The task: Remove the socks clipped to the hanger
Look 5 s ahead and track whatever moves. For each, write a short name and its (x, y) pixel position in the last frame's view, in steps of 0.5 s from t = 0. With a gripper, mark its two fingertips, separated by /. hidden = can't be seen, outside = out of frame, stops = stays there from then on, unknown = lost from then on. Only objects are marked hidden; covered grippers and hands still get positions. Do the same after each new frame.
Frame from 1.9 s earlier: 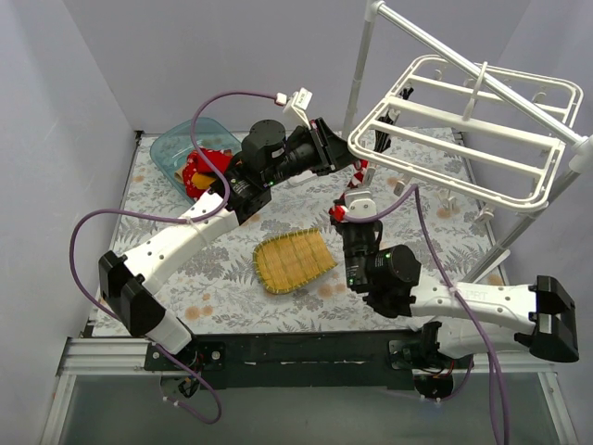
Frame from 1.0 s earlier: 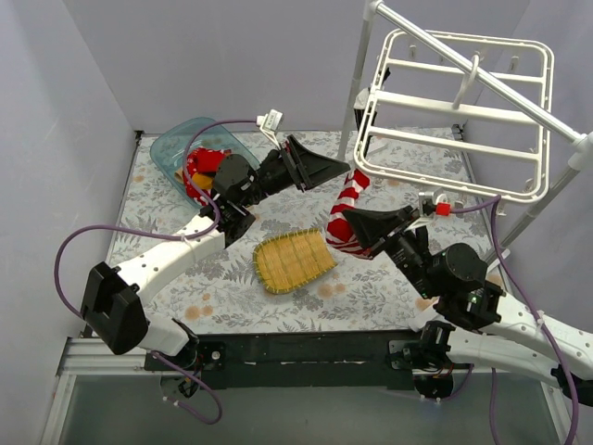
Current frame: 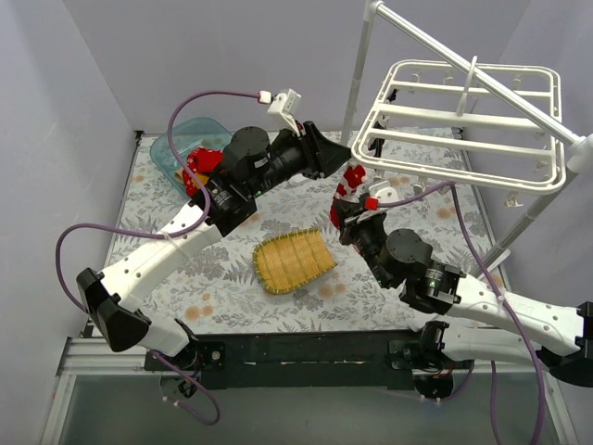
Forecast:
red and white striped sock: (346, 196) (345, 196) (344, 197) (343, 197) (341, 197) (338, 197) (334, 195) (339, 199) (346, 205) (346, 206) (342, 201)
robot's left gripper: (344, 148)/(353, 150) (337, 162)/(349, 164) (334, 155)/(347, 160) (339, 151)/(355, 157) (341, 151)/(359, 158) (338, 146)/(357, 153) (345, 146)/(351, 148) (347, 145)/(352, 147) (347, 147)/(354, 150) (341, 147)/(355, 152) (333, 153)/(350, 159)
robot's right gripper: (335, 199)/(335, 199) (341, 191)/(341, 191) (344, 190)/(344, 190) (343, 190)/(343, 190) (337, 193)/(337, 193) (331, 194)/(331, 194) (330, 194)/(330, 194) (342, 200)/(342, 200) (346, 202)/(346, 202) (343, 203)/(343, 203) (338, 201)/(338, 201)

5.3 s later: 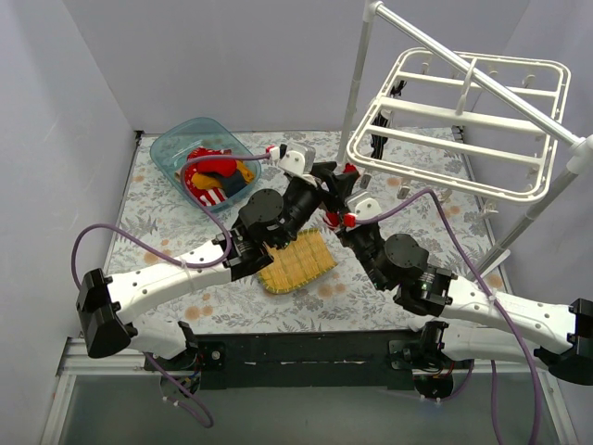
red and white striped sock: (339, 197) (346, 194) (351, 186) (352, 171) (337, 188) (340, 156) (343, 149) (348, 148) (350, 144) (350, 146) (344, 151)
black and white sock: (384, 121) (383, 121) (384, 119) (389, 116) (400, 112) (409, 108) (420, 111) (428, 114) stops
robot's left gripper: (335, 162)/(356, 169) (333, 152)/(355, 157) (333, 154)/(355, 159) (324, 156)/(345, 161) (325, 158)/(346, 165) (320, 154)/(342, 162) (309, 156)/(331, 164) (302, 157)/(325, 165) (300, 158)/(323, 165) (296, 158)/(319, 166) (296, 154)/(320, 162)
robot's right gripper: (335, 199)/(335, 199) (327, 216)/(348, 204) (334, 244)/(357, 235) (346, 228)/(368, 223) (343, 196)/(359, 189) (324, 173)/(338, 163) (324, 174)/(335, 168) (334, 179)/(351, 173) (337, 173)/(354, 166) (338, 167)/(355, 160) (335, 165)/(343, 162)

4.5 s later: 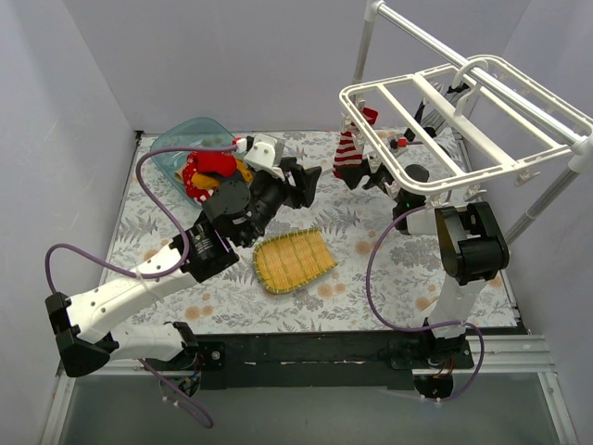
red and white striped sock: (350, 146) (344, 151) (340, 158) (340, 173) (340, 188) (340, 202) (340, 205) (337, 204) (337, 204) (338, 205) (343, 222)
black and white sock: (434, 114) (430, 114) (424, 114) (406, 114) (388, 113) (372, 113) (373, 116) (383, 120) (388, 119) stops
robot's left gripper: (296, 158)/(319, 166) (296, 154)/(320, 162) (288, 164)/(311, 171) (276, 158)/(297, 161) (308, 151)/(328, 157) (325, 146)/(343, 158) (334, 154)/(348, 173) (336, 155)/(350, 177) (344, 147)/(359, 169) (348, 135)/(364, 156) (352, 131)/(361, 142)
robot's right gripper: (338, 166)/(355, 160) (335, 165)/(343, 162) (323, 184)/(323, 184) (324, 214)/(324, 214) (328, 229)/(328, 229) (329, 235)/(329, 235) (328, 236)/(328, 236) (327, 238)/(327, 238) (327, 239)/(327, 239) (328, 241)/(328, 241) (329, 244)/(329, 244)

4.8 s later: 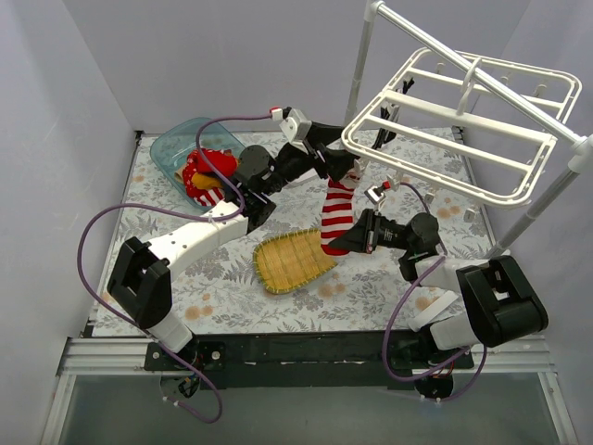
red and white striped sock: (338, 207) (348, 241) (353, 260) (349, 248) (350, 247) (347, 236) (341, 233) (337, 232) (324, 222) (285, 183) (240, 147)
black and white sock: (390, 117) (391, 121) (386, 119) (375, 115) (373, 115) (374, 115) (383, 118) (389, 117) (394, 114) (406, 114) (417, 115)
robot's left gripper: (349, 130)/(364, 149) (356, 136)/(359, 139) (343, 142)/(362, 161) (310, 181)/(329, 203) (296, 227)/(313, 243) (316, 232)/(332, 255) (325, 222)/(343, 248) (339, 232)/(341, 234) (324, 212)/(326, 213) (274, 156)/(276, 156) (218, 147)/(220, 145)
robot's right gripper: (329, 242)/(329, 242) (330, 247)/(330, 247) (331, 249)/(331, 249) (332, 244)/(332, 244) (332, 238)/(332, 238) (329, 234)/(329, 234) (324, 232)/(324, 232) (321, 232)/(321, 232) (323, 226)/(329, 218) (339, 217)/(357, 216) (340, 218)/(359, 221)

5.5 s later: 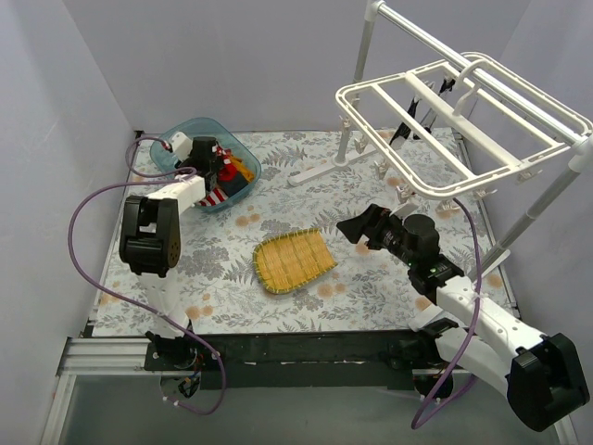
black and white sock: (421, 114) (422, 116) (420, 115) (419, 113) (414, 114) (408, 115) (384, 116) (358, 121) (353, 128) stops
robot's left gripper: (199, 174)/(210, 163) (183, 157)/(195, 142) (195, 145)/(207, 132) (217, 147)/(232, 137) (215, 144)/(232, 136) (216, 146)/(234, 140) (234, 138)/(253, 136) (299, 139)/(315, 144) (338, 153)/(352, 162) (336, 142)/(342, 149) (369, 142)/(371, 145)
robot's right gripper: (339, 223)/(359, 226) (341, 222)/(362, 228) (362, 207)/(384, 219) (371, 152)/(396, 168) (384, 124)/(410, 139) (382, 127)/(382, 127) (336, 135)/(336, 135) (328, 154)/(328, 154) (327, 160)/(327, 160) (327, 163)/(327, 163) (327, 166)/(327, 166)

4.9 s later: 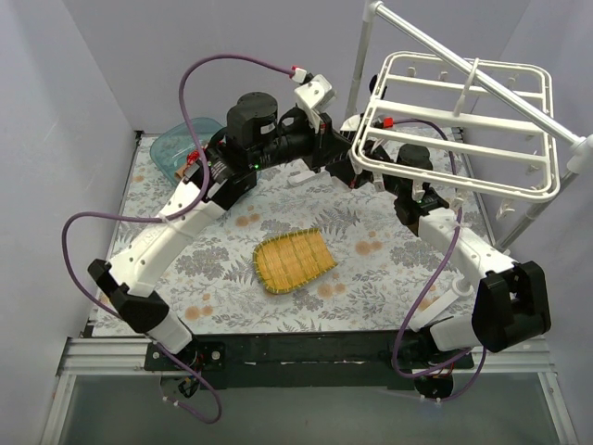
white clip hanger: (458, 124) (465, 127) (463, 128) (464, 125) (466, 124) (467, 121) (466, 117) (463, 123) (464, 120) (488, 117) (536, 111)
black and white sock: (358, 124) (355, 129) (357, 132) (354, 136) (354, 136) (354, 133) (354, 131) (353, 136) (353, 136) (379, 121) (433, 91)
white tubular stand: (459, 153) (464, 154) (464, 156) (464, 157) (464, 157) (464, 157) (464, 157) (464, 157) (464, 157) (475, 155) (496, 150)
robot's left gripper: (350, 143)/(352, 145) (424, 196)/(425, 199) (374, 192)/(378, 199) (321, 123)/(333, 141) (329, 124)/(338, 132) (390, 152)/(393, 159) (405, 161)/(414, 172) (334, 106)/(345, 113) (334, 124)/(346, 124) (366, 140)/(376, 138) (426, 177)/(436, 178)
robot's right gripper: (327, 165)/(327, 165) (328, 168)/(328, 168) (328, 168)/(328, 168) (328, 168)/(328, 168) (328, 169)/(328, 169) (328, 169)/(328, 169) (328, 169)/(328, 169) (328, 169)/(328, 169) (328, 169)/(328, 169) (327, 169)/(327, 169) (329, 178)/(329, 178)

